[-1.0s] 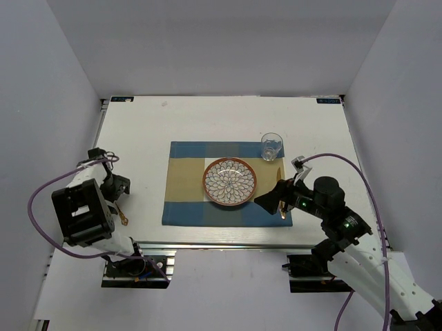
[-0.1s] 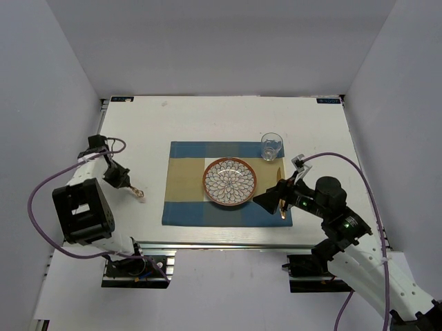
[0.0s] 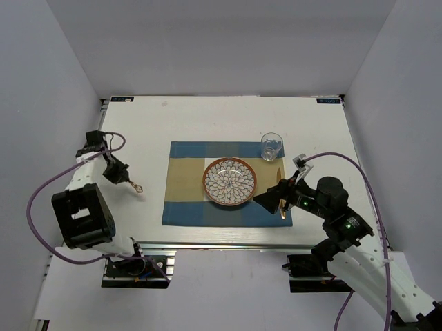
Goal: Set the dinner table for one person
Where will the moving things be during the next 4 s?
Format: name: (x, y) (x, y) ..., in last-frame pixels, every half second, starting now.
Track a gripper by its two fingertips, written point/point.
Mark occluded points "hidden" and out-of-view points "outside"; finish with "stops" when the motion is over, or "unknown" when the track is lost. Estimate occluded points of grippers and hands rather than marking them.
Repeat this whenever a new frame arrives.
gold fork: (123, 177) (145, 166) (174, 177) (177, 184) stops
robot's left gripper: (127, 180)/(127, 180) (149, 168)/(149, 168) (178, 180)/(178, 180) (178, 189)/(178, 189) (175, 190)/(175, 190) (177, 190)/(178, 190) (172, 190)/(181, 190) (136, 168)/(161, 160) (100, 186)/(126, 172)
robot's right gripper: (254, 197)/(266, 190) (259, 192)/(273, 186) (265, 192)/(279, 187) (266, 194)/(281, 189) (266, 194)/(281, 189) (266, 195)/(281, 190) (267, 195)/(282, 190) (287, 178)/(309, 176) (337, 169)/(367, 174)

